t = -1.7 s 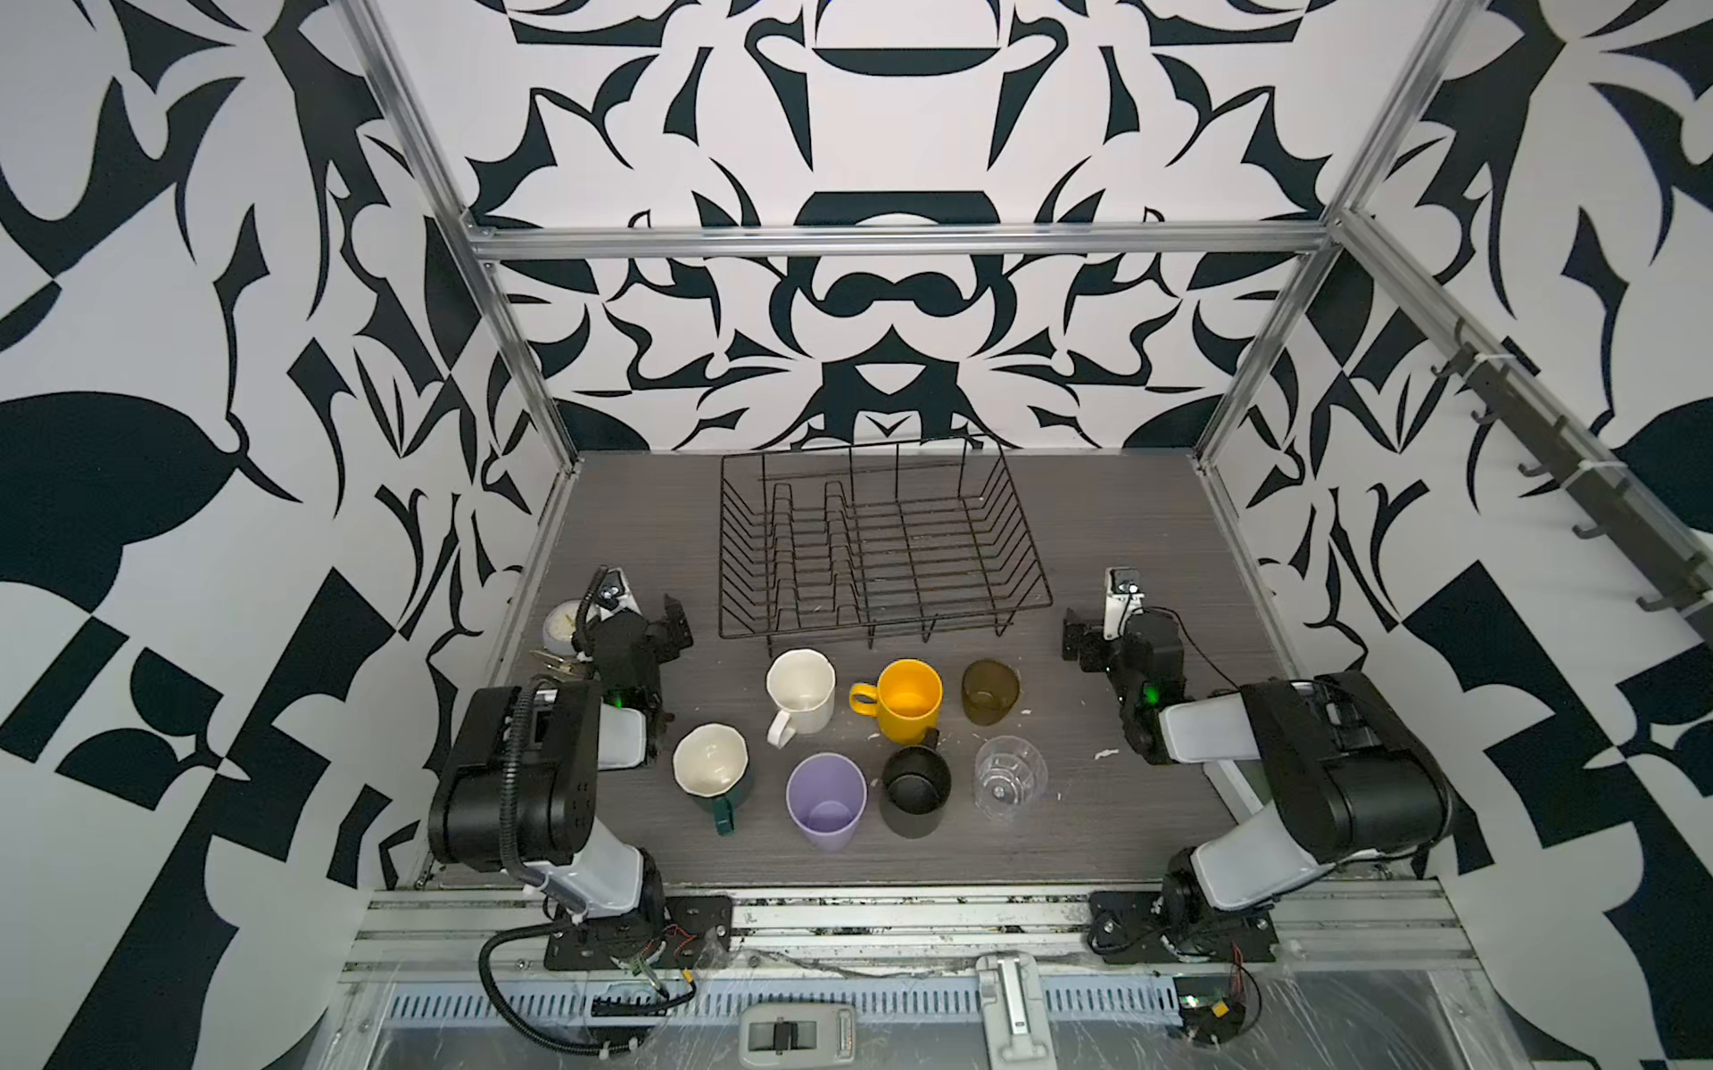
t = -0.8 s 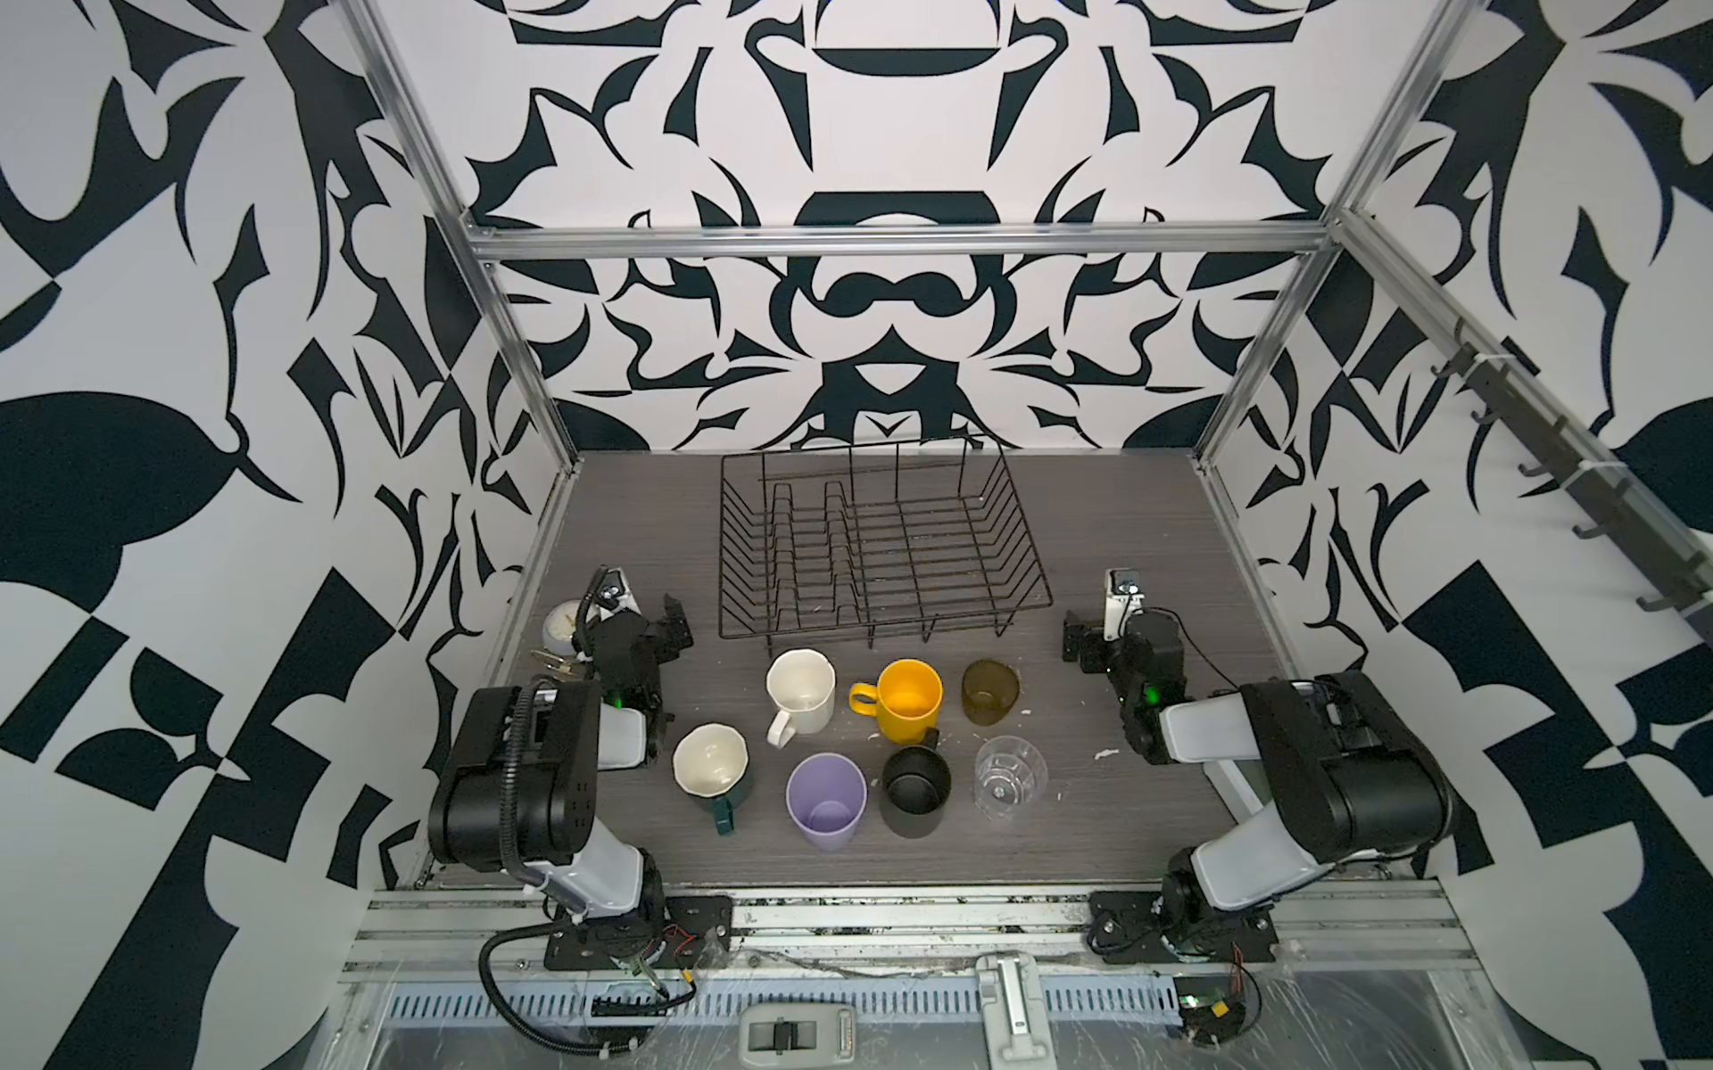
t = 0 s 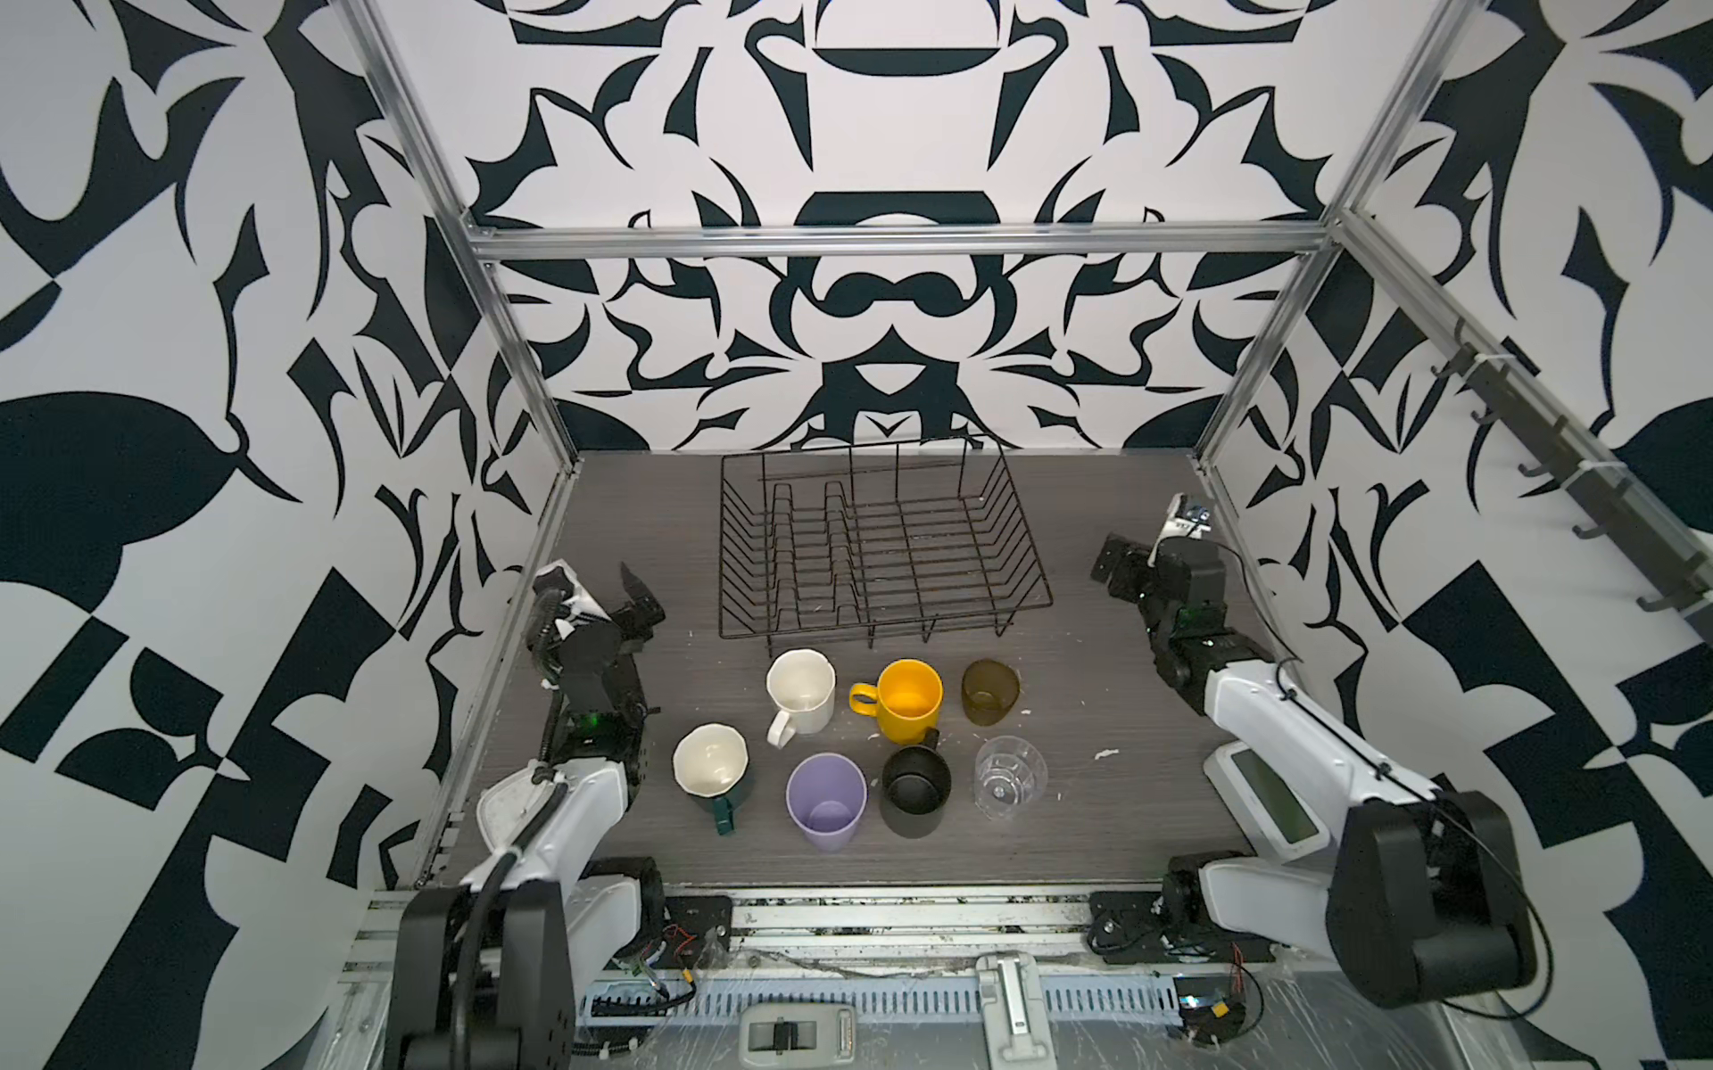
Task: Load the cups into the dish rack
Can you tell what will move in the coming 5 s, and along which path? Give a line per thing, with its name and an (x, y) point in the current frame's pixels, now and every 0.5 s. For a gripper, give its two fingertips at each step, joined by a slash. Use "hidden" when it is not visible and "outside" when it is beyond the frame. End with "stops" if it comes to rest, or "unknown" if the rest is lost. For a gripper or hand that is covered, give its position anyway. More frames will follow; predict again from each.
amber textured cup: (990, 690) (990, 690) (990, 690) (990, 690) (992, 688) (967, 653) (923, 595) (884, 545) (858, 530) (834, 532) (821, 530)
left gripper: (570, 570)/(624, 562) (592, 555)/(636, 568) (614, 541)/(648, 574) (616, 538)/(650, 577) (616, 538)/(650, 578) (647, 525)/(676, 561) (699, 504)/(718, 533) (752, 490)/(764, 512) (803, 506)/(816, 519) stops
right gripper: (1092, 570)/(1113, 535) (1053, 617)/(1071, 585) (1014, 665)/(1028, 635) (1002, 678)/(1018, 660) (1005, 681)/(1019, 672) (982, 648)/(994, 641) (940, 591)/(952, 580) (904, 543)/(914, 529) (887, 530)/(895, 514) (864, 532)/(872, 519) (853, 532)/(858, 519)

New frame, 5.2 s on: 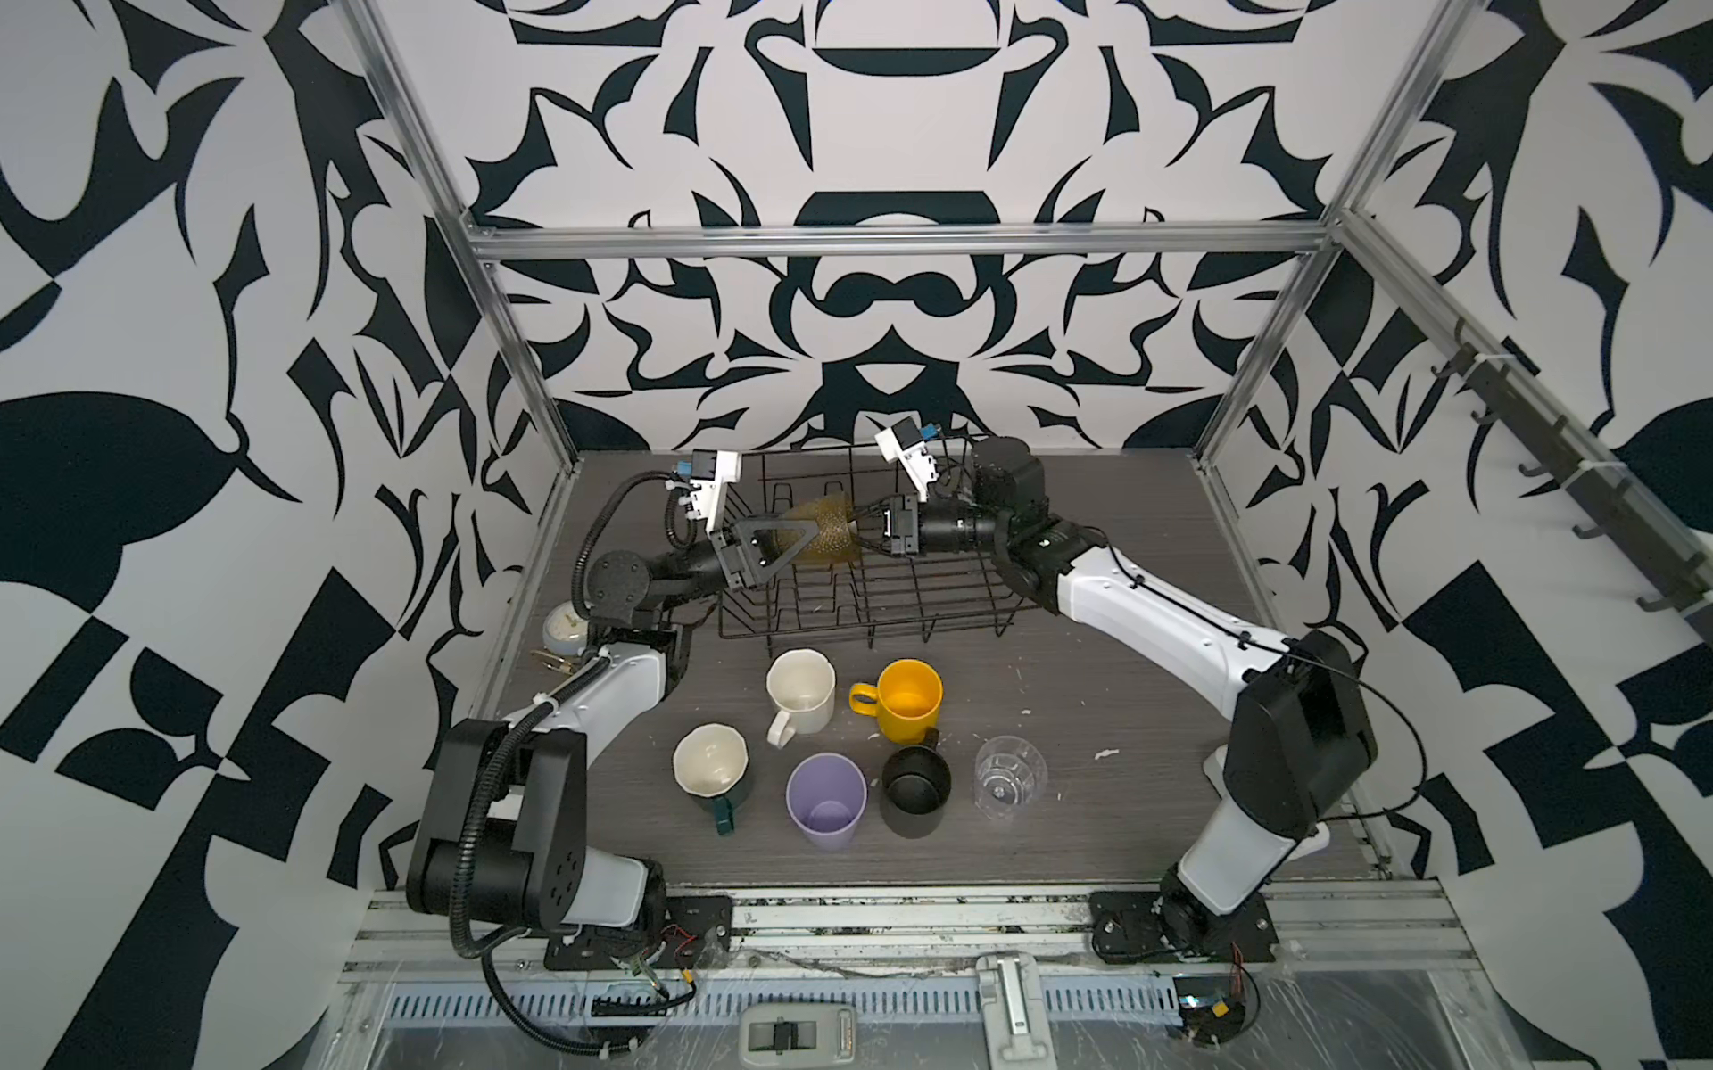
amber textured cup: (816, 530) (816, 530) (816, 530) (811, 520) (783, 462) (772, 451) (775, 453) (777, 469) (778, 481) (782, 489) (786, 497)
left gripper: (808, 516)/(822, 530) (810, 518)/(824, 532) (811, 521)/(824, 534) (805, 510)/(818, 522) (786, 456)/(800, 460) (779, 440)/(789, 450) (778, 441)/(791, 455) (766, 464)/(797, 470) (759, 480)/(800, 480) (762, 488)/(803, 488) (764, 495)/(807, 495)
right gripper: (848, 532)/(854, 519) (848, 532)/(854, 519) (848, 534)/(854, 516) (872, 536)/(880, 508) (957, 529)/(968, 510) (975, 558)/(992, 539) (989, 578)/(1007, 559) (995, 586)/(1012, 568) stops

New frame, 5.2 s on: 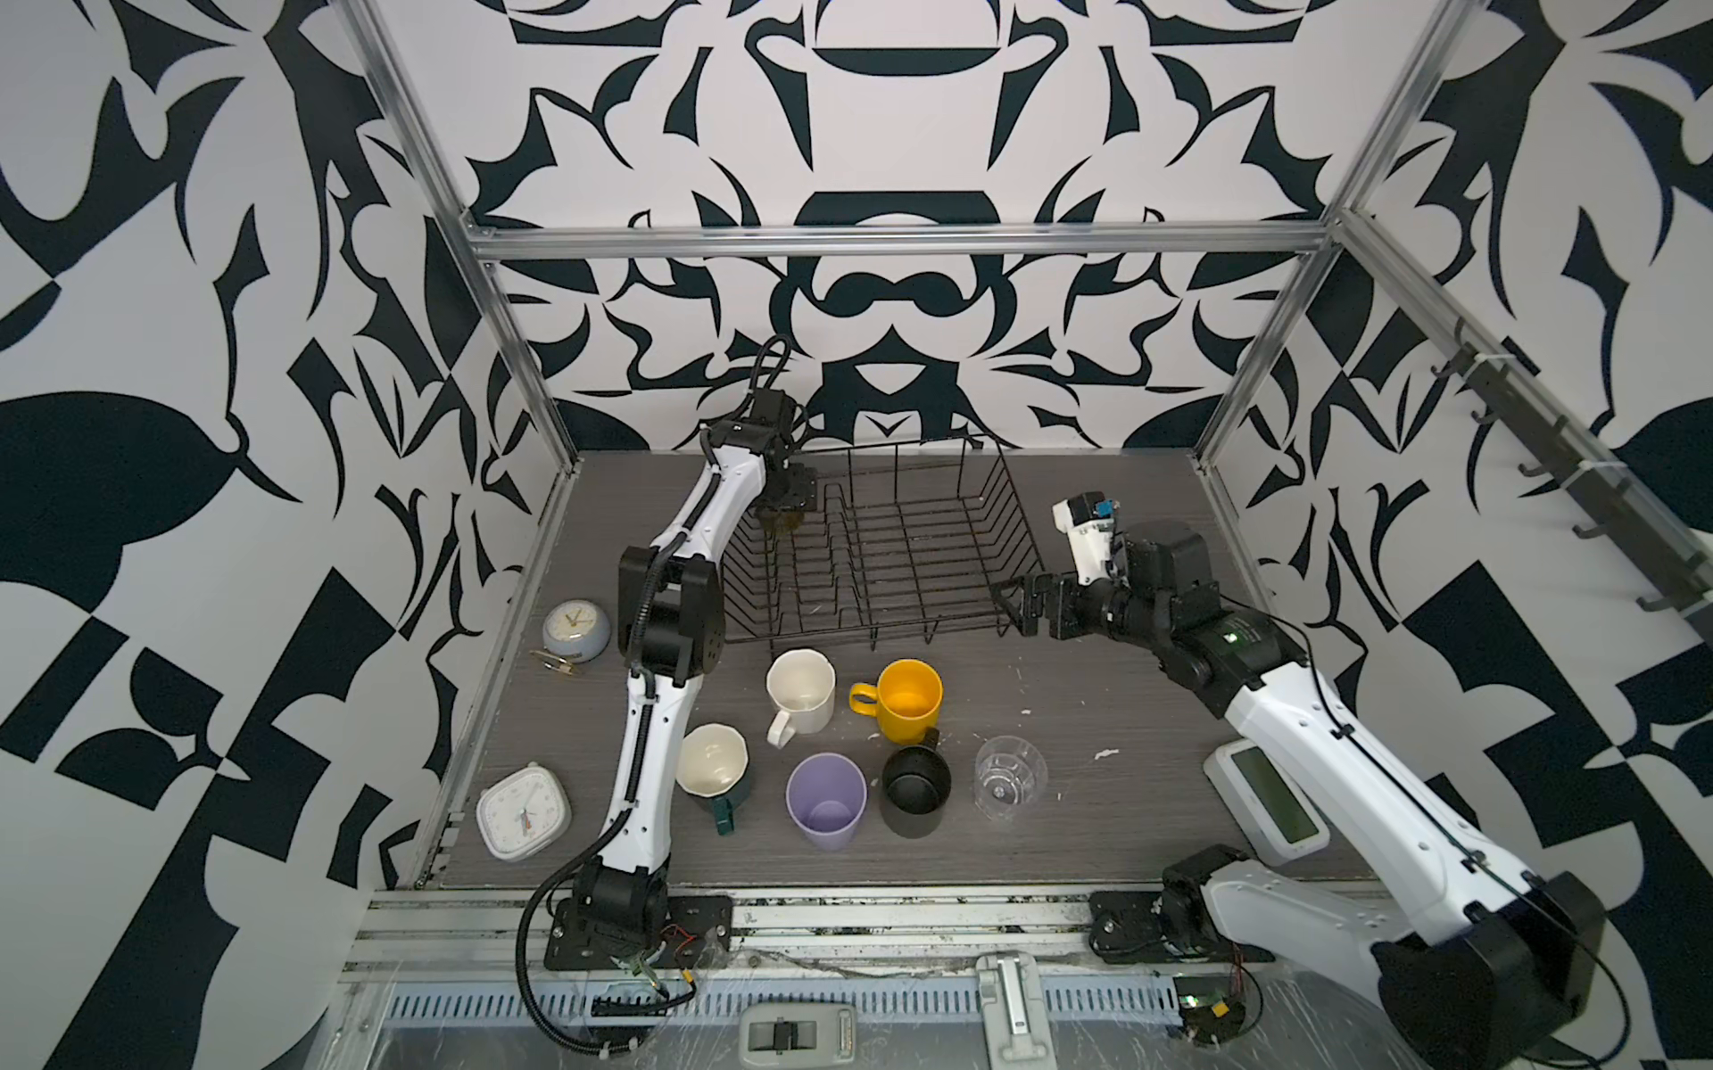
clear plastic cup: (1006, 776) (1006, 776) (1006, 776) (1006, 776) (1006, 776) (1006, 776) (1011, 730) (1015, 685) (989, 627) (918, 548) (889, 540)
left gripper: (766, 498)/(808, 498) (764, 483)/(813, 486) (776, 446)/(791, 473) (752, 471)/(766, 508) (741, 449)/(757, 498) (733, 455)/(755, 506) (720, 467)/(743, 514) (707, 479)/(732, 522) (722, 500)/(746, 538) (779, 532)/(798, 564) (822, 548)/(838, 578)
right gripper: (996, 597)/(1012, 578) (995, 597)/(1012, 578) (999, 638)/(1015, 613) (1009, 704)/(1020, 671) (1025, 754)/(1033, 728) (1017, 762)/(1028, 746) (1026, 722)/(1038, 708) (1036, 682)/(1048, 670) (1013, 627)/(1026, 617) (942, 551)/(953, 540) (923, 546)/(931, 532)

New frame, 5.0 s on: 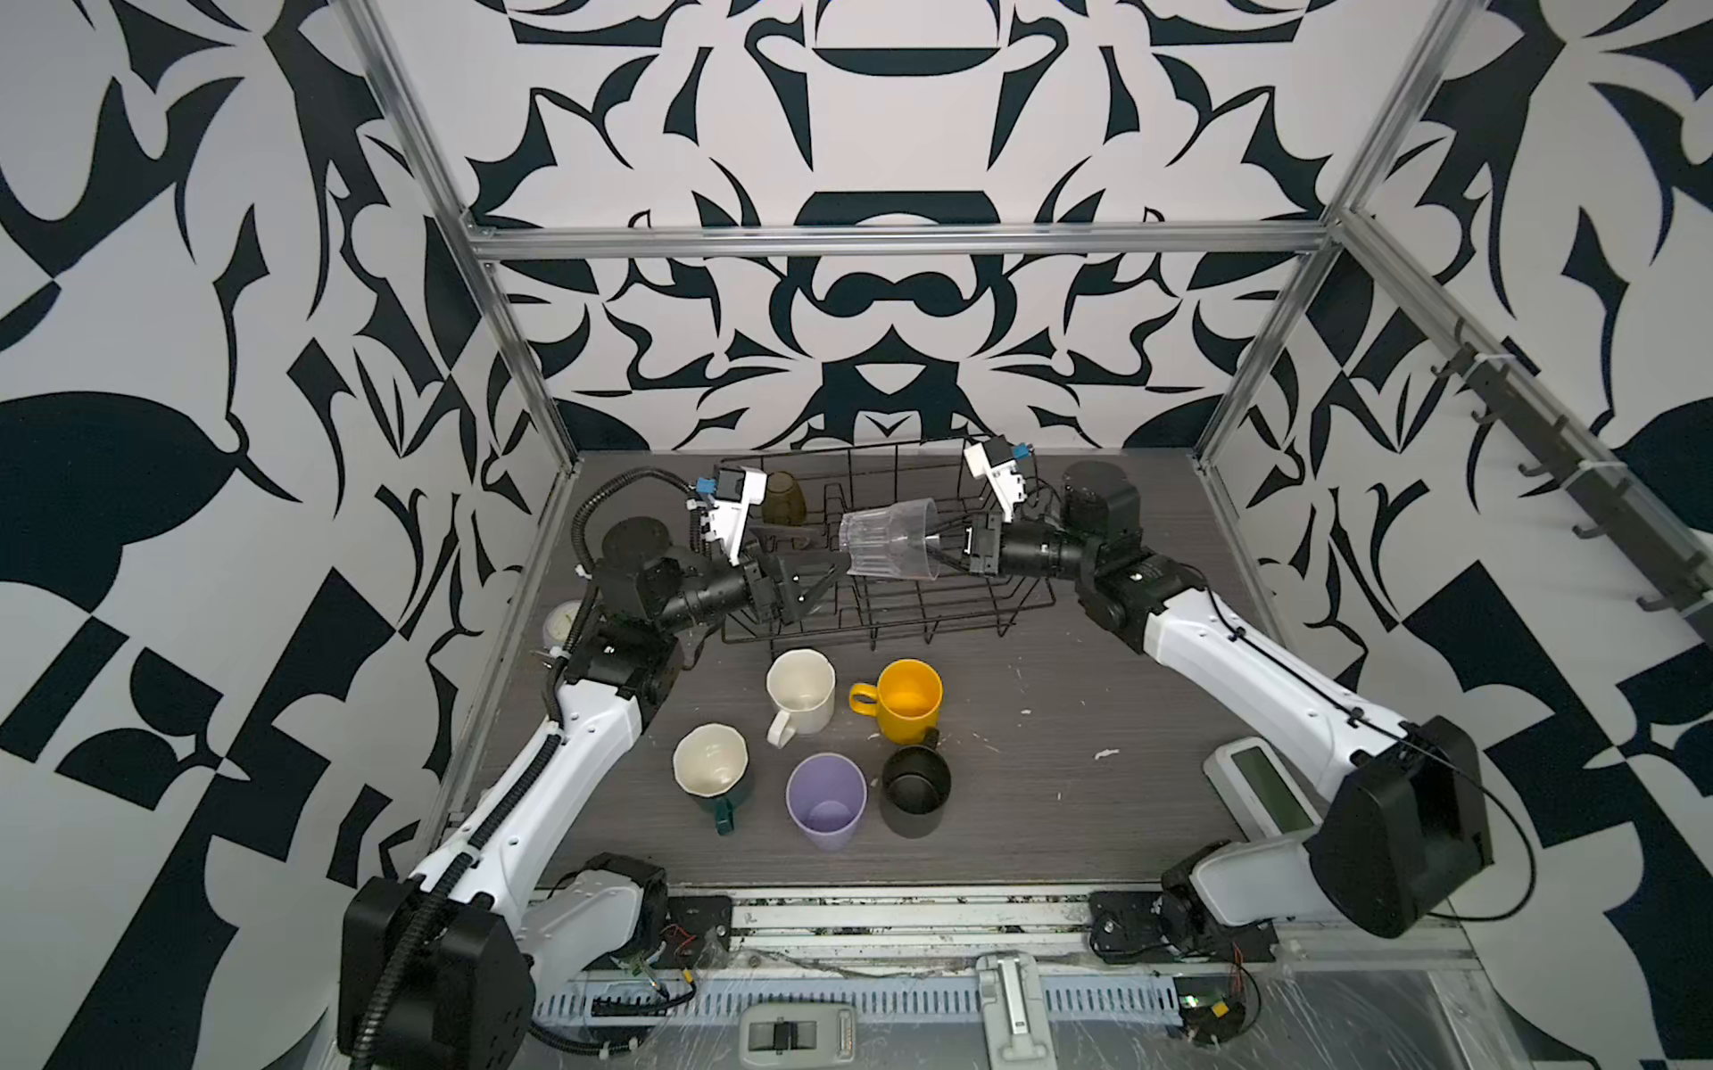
clear plastic cup: (889, 540) (867, 548) (856, 548) (856, 551) (859, 551) (860, 551) (861, 548) (858, 547) (844, 527) (823, 497) (804, 485)
left gripper: (822, 548)/(838, 578) (848, 551)/(865, 572) (859, 551)/(875, 572) (862, 551)/(878, 572) (861, 552)/(877, 572) (859, 554)/(875, 573) (856, 556)/(873, 575) (855, 556)/(871, 575) (842, 535)/(859, 554) (823, 500)/(842, 519) (807, 483)/(826, 499)
right gripper: (923, 546)/(931, 532) (905, 551)/(913, 538) (894, 551)/(902, 538) (894, 551)/(902, 538) (894, 551)/(902, 538) (894, 552)/(902, 537) (893, 555)/(901, 530) (896, 555)/(904, 519) (926, 544)/(936, 512) (971, 533)/(985, 508) (1002, 555)/(1018, 533)

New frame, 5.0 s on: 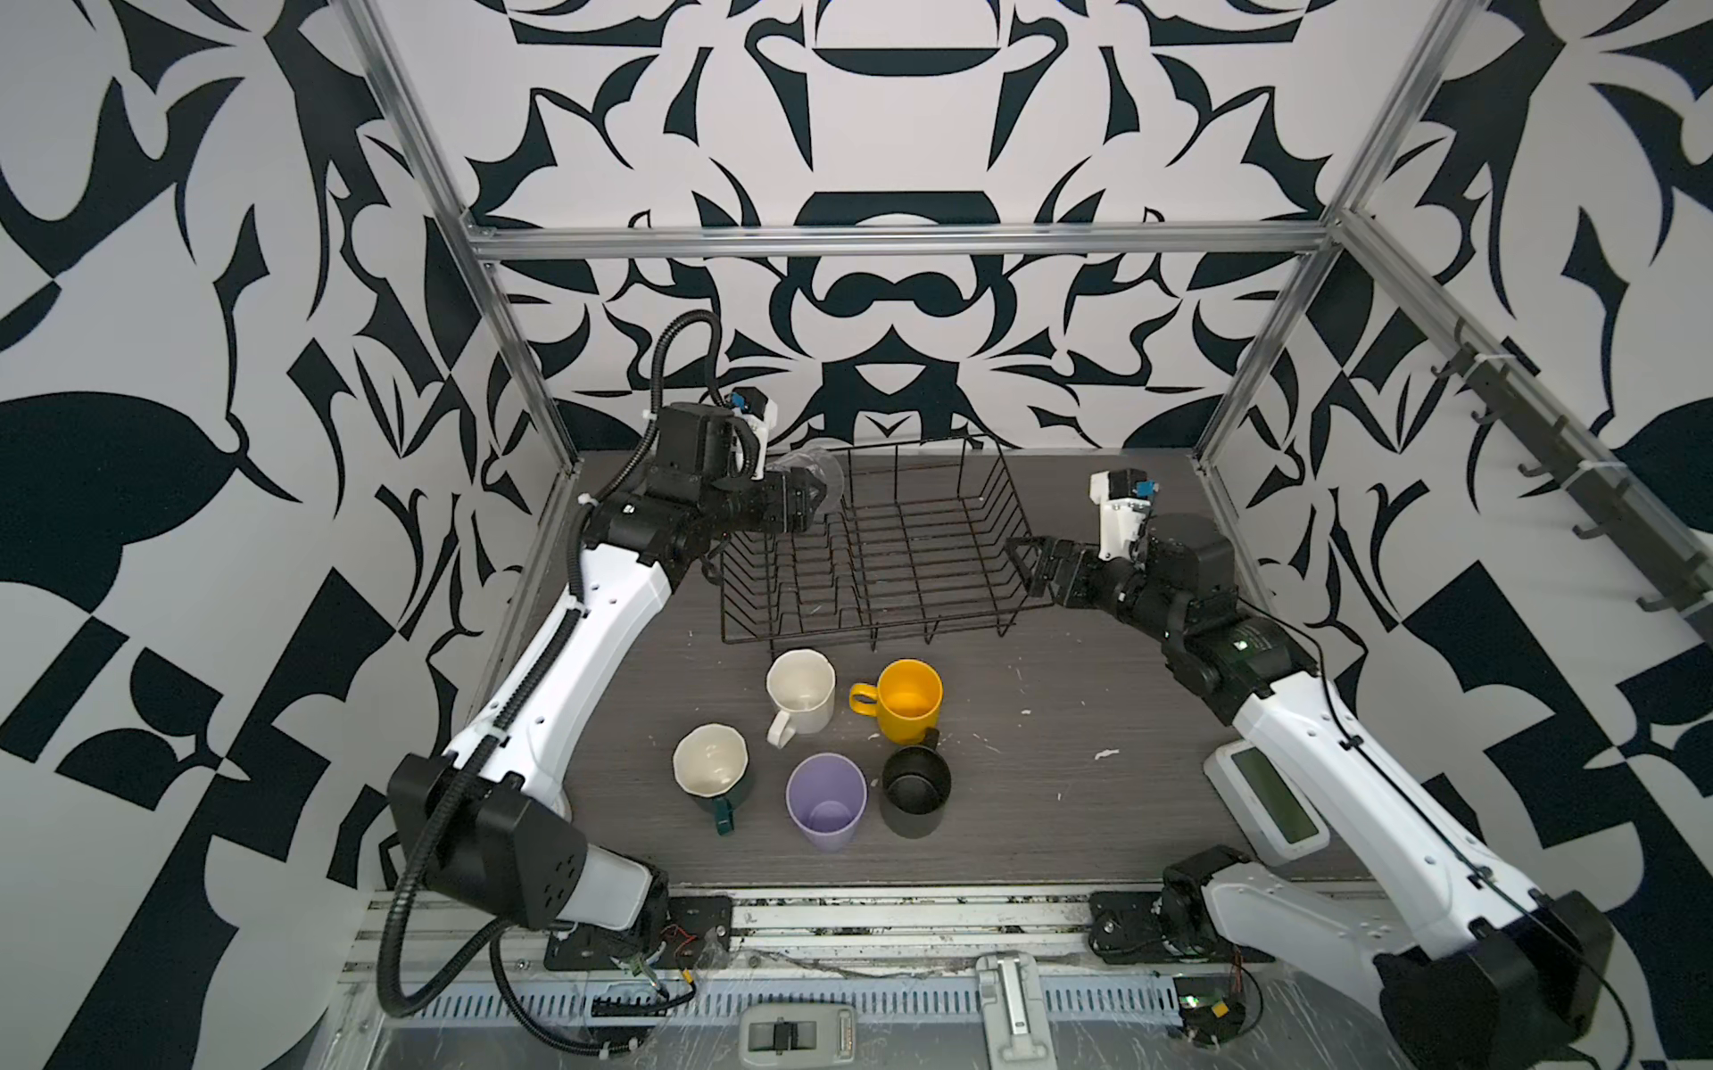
clear plastic cup: (803, 484) (781, 490) (779, 508) (776, 518) stops
left gripper: (806, 481)/(824, 498) (768, 484)/(808, 492) (759, 503)/(806, 506) (754, 513)/(803, 516) (751, 520)/(802, 523) (749, 524)/(798, 527) (749, 524)/(801, 527) (748, 524)/(805, 528) (747, 524)/(810, 529) (753, 504)/(808, 510) (737, 517)/(768, 533)

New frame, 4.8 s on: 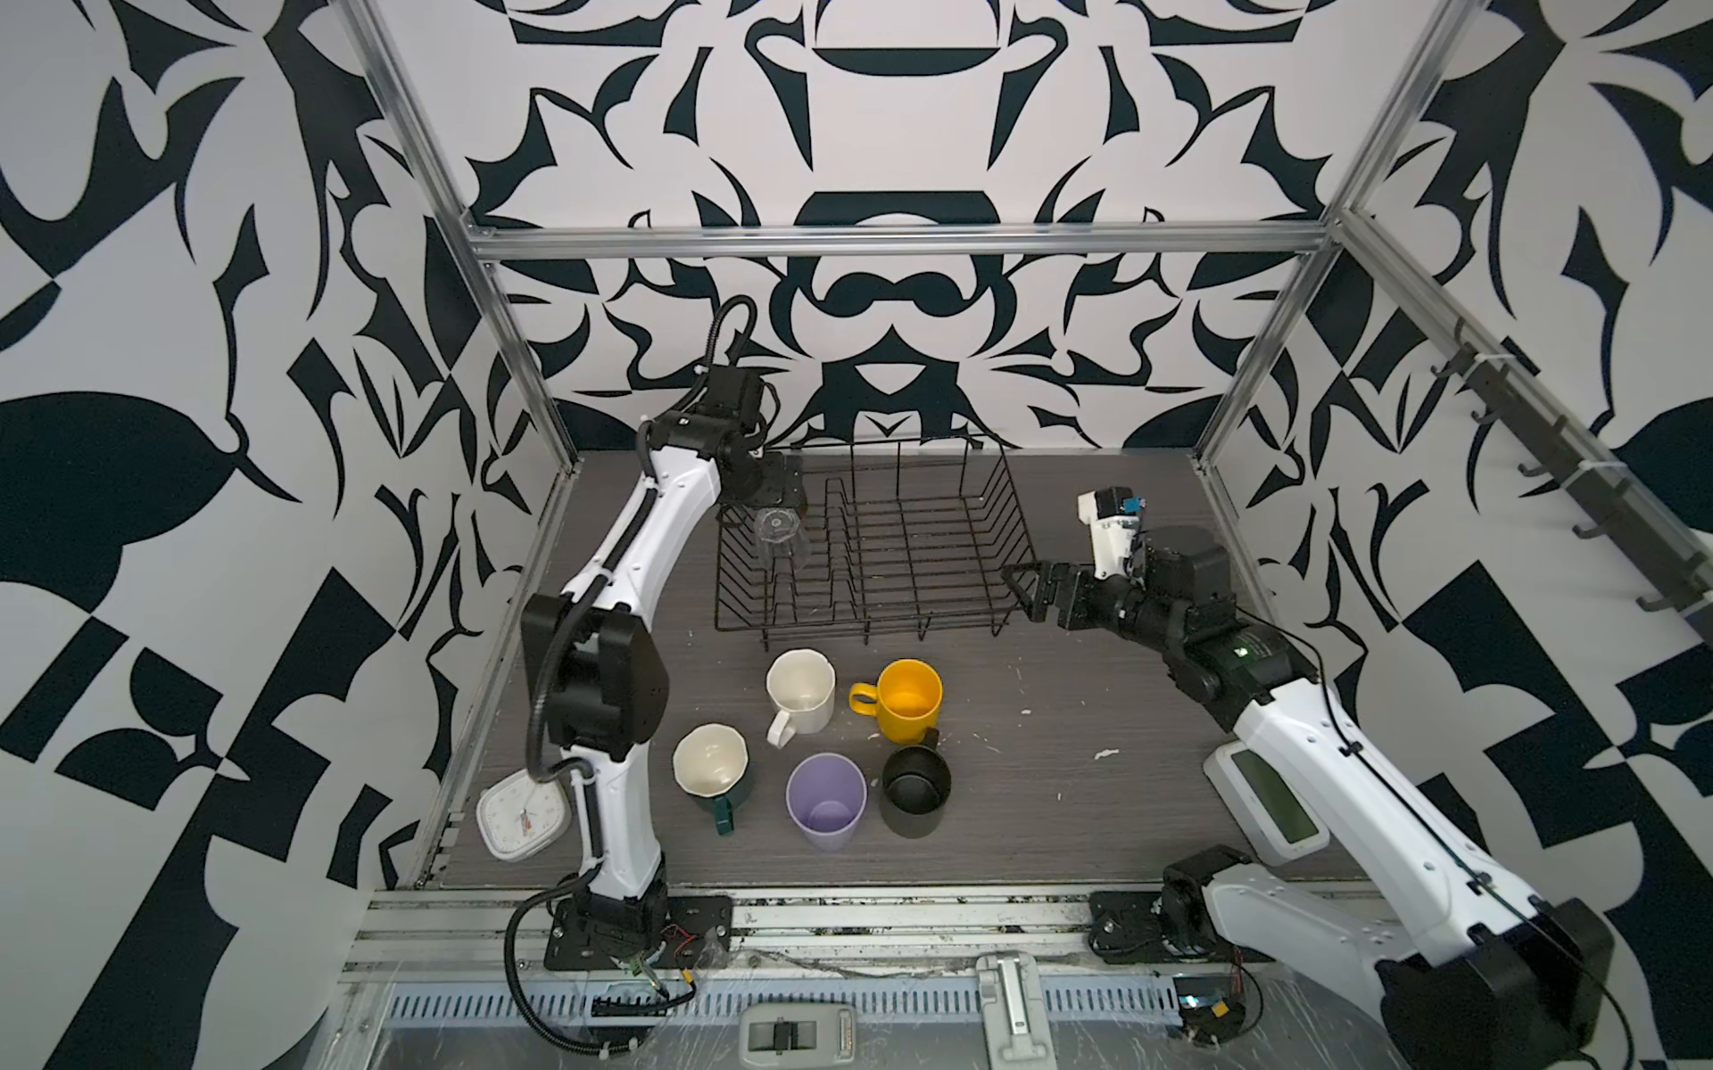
green mug with cream interior: (712, 770) (712, 770) (712, 770) (712, 770) (712, 770) (712, 770) (712, 770) (713, 765) (707, 752) (706, 698) (739, 623)
left gripper: (757, 492)/(806, 498) (717, 558)/(737, 583) (690, 672)/(716, 701) (673, 744)/(707, 741) (670, 764)/(709, 752) (673, 771)/(711, 756) (681, 779)/(708, 764) (687, 780)/(700, 767) (682, 764)/(695, 750) (680, 714)/(693, 700) (715, 650)/(723, 631)

